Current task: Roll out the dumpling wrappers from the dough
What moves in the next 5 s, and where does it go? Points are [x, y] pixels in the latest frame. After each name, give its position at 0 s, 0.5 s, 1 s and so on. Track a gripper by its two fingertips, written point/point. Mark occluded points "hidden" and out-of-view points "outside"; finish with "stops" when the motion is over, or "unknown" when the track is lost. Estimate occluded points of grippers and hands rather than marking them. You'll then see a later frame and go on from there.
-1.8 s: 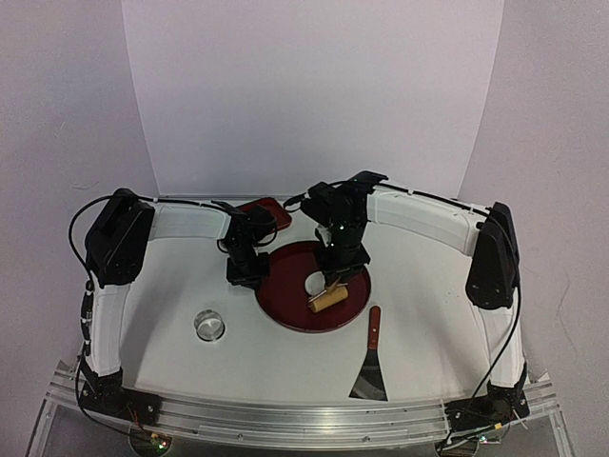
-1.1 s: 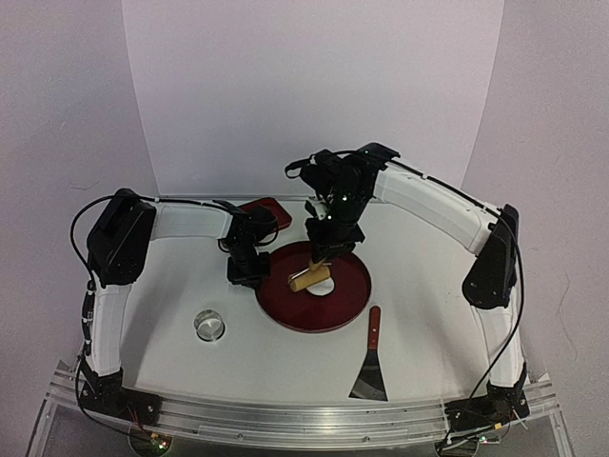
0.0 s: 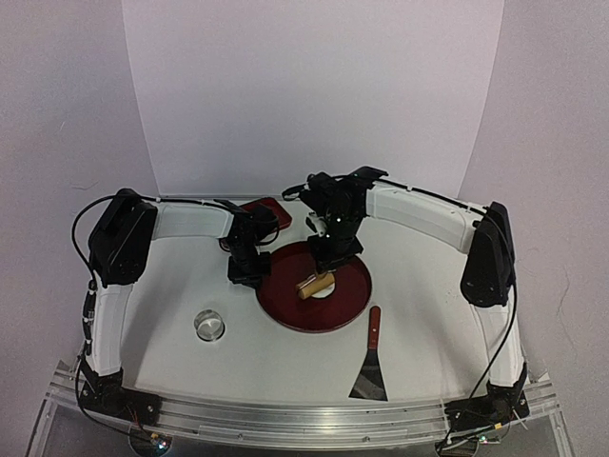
wooden dough roller: [319, 279] [317, 279] [295, 260] [302, 258] [328, 270] [330, 283] [325, 291] [322, 293] [301, 284] [291, 280] [305, 273]
round dark red tray: [313, 287] [313, 287] [313, 287] [313, 287] [309, 297] [307, 301] stops
white dough: [321, 285] [320, 284] [321, 283] [321, 283] [316, 295] [316, 299] [315, 299] [314, 300] [311, 296] [316, 298] [332, 291]
right gripper: [319, 272]/[329, 269] [319, 273]/[329, 269] [301, 263]/[309, 258] [304, 256]/[313, 252] [336, 267]/[343, 261] [340, 280]/[347, 273] [336, 288]/[342, 281] [333, 290]/[339, 283] [313, 288]/[320, 280] [308, 300]/[317, 289] [323, 295]/[332, 286]

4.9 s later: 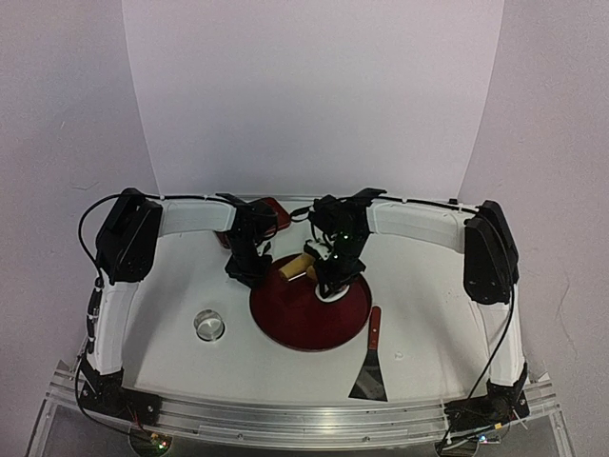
wooden dough roller: [305, 271] [303, 280] [302, 290] [301, 293] [299, 292] [298, 291] [290, 264] [279, 232] [275, 230] [271, 216] [272, 209]
white dough: [331, 289] [334, 296] [337, 302] stops
left gripper: [251, 288]/[256, 287] [246, 292]/[254, 290] [242, 296]/[251, 293] [239, 298]/[250, 295] [238, 300]/[249, 296] [238, 301]/[248, 297] [227, 268]/[247, 261] [215, 217]/[243, 205] [237, 205]/[257, 190] [253, 208]/[271, 193] [264, 206]/[276, 192]
right gripper: [323, 292]/[332, 284] [322, 304]/[332, 296] [322, 316]/[332, 308] [322, 322]/[333, 313] [321, 322]/[332, 313] [320, 325]/[330, 316] [313, 301]/[323, 291] [306, 272]/[316, 262] [307, 270]/[316, 261] [304, 260]/[314, 251] [302, 243]/[315, 241]

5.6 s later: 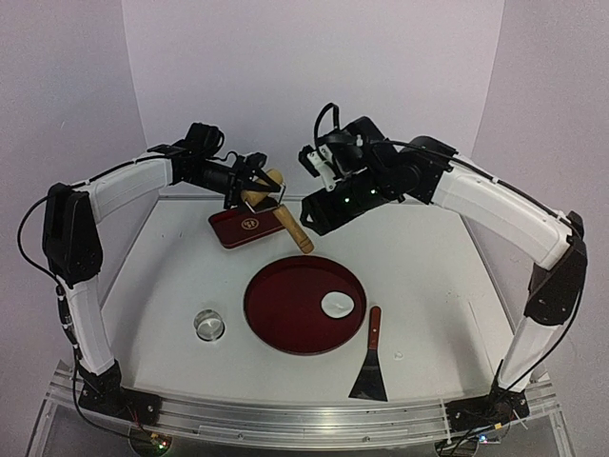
wooden dough roller: [276, 205] [270, 158] [265, 129] [260, 102] [256, 76] [259, 79] [261, 78] [258, 79] [253, 82] [254, 114] [278, 171]
left gripper: [274, 203]/[282, 189] [269, 155]/[272, 138] [268, 123]/[268, 105] [268, 93]/[264, 74] [267, 64]/[260, 43] [273, 65]/[265, 45] [271, 66]/[262, 45] [265, 70]/[257, 49] [259, 77]/[252, 56] [255, 115]/[252, 79] [239, 166]/[249, 129]
right gripper: [302, 224]/[319, 231] [317, 189]/[310, 160] [301, 165]/[302, 132] [281, 142]/[295, 110] [261, 119]/[288, 89] [259, 116]/[287, 88] [264, 109]/[285, 87] [269, 105]/[284, 88] [273, 105]/[284, 91] [278, 130]/[283, 116] [302, 179]/[299, 165]

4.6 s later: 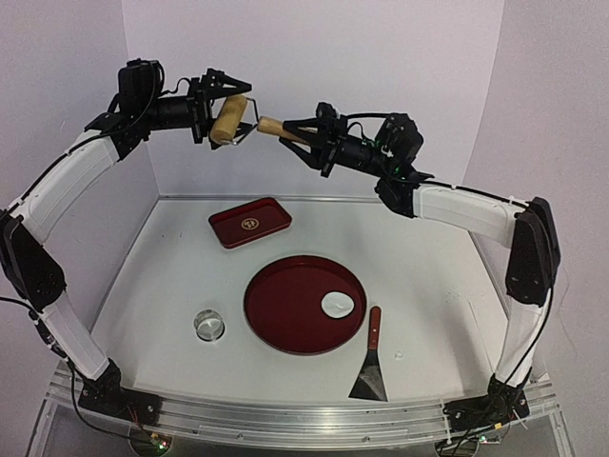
wooden dough roller: [254, 125] [287, 188] [344, 256] [348, 267] [352, 281] [354, 293] [352, 292] [346, 288] [325, 271] [329, 273] [326, 282]
white dough: [337, 305] [337, 305] [337, 305] [337, 305] [336, 304] [335, 304] [332, 304] [329, 303] [322, 299] stops
left gripper: [254, 128]/[252, 87] [234, 180]/[248, 145] [235, 249]/[263, 237] [238, 278]/[262, 274] [241, 288]/[259, 286] [245, 295]/[257, 296] [247, 293]/[260, 296] [249, 282]/[266, 281] [230, 289]/[253, 288] [232, 291]/[249, 291] [235, 295]/[246, 295]
right gripper: [279, 139]/[283, 124] [311, 193]/[305, 180] [364, 249]/[351, 241] [366, 258]/[354, 251] [368, 270]/[356, 264] [368, 279]/[357, 275] [365, 277]/[354, 273] [360, 274]/[348, 270] [342, 257]/[330, 254] [344, 259]/[331, 255] [342, 269]/[330, 265]

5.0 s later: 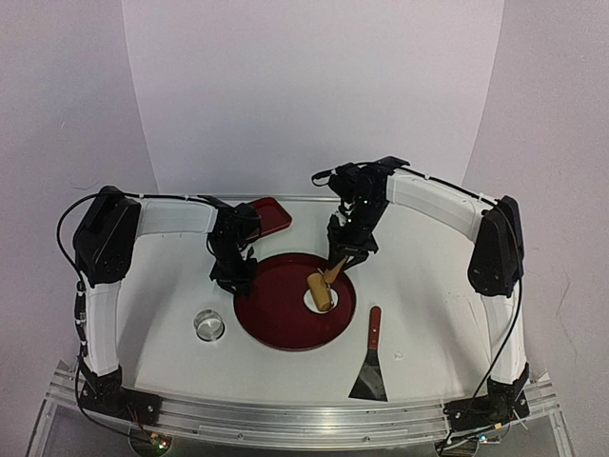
wooden dough roller: [325, 283] [325, 285] [323, 286] [314, 286] [312, 287] [312, 287] [311, 287] [309, 287] [304, 287] [265, 302] [260, 304]
white dough: [321, 300] [321, 301] [319, 301] [310, 301] stops
left gripper: [235, 295]/[245, 295] [234, 298]/[244, 299] [235, 296]/[245, 299] [231, 285]/[250, 284] [214, 296]/[232, 292] [225, 305]/[234, 303] stops
right gripper: [342, 269]/[329, 266] [344, 272]/[330, 269] [342, 272]/[328, 269] [334, 272]/[320, 268] [332, 271]/[319, 269] [331, 272]/[317, 270] [329, 272]/[316, 271] [326, 271]/[313, 270] [324, 271]/[310, 270] [287, 286]/[274, 284] [281, 288]/[268, 285]

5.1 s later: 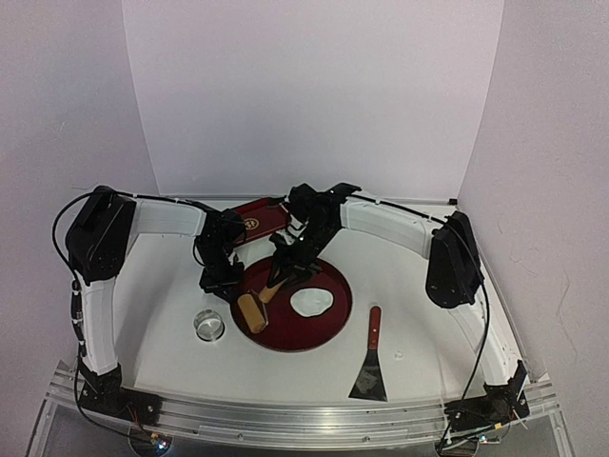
wooden dough roller: [261, 304] [305, 286] [332, 277] [329, 283] [317, 284] [301, 284] [285, 283] [290, 280] [310, 273] [320, 276] [321, 287]
round dark red tray: [291, 303] [295, 301] [296, 300] [297, 300] [297, 300] [297, 300] [297, 300] [299, 299] [303, 298] stops
left gripper: [229, 304]/[235, 301] [231, 305]/[239, 301] [225, 306]/[244, 300] [233, 302]/[243, 299] [234, 302]/[242, 299] [235, 302]/[241, 299] [235, 302]/[240, 299] [237, 302]/[242, 299] [242, 302]/[247, 299] stops
right gripper: [282, 288]/[268, 285] [320, 271]/[307, 268] [346, 265]/[334, 259] [346, 271]/[334, 264] [334, 273]/[323, 265] [320, 273]/[309, 266] [305, 274]/[294, 267] [309, 270]/[298, 263] [328, 260]/[315, 255] [337, 263]/[324, 258] [338, 274]/[325, 269]

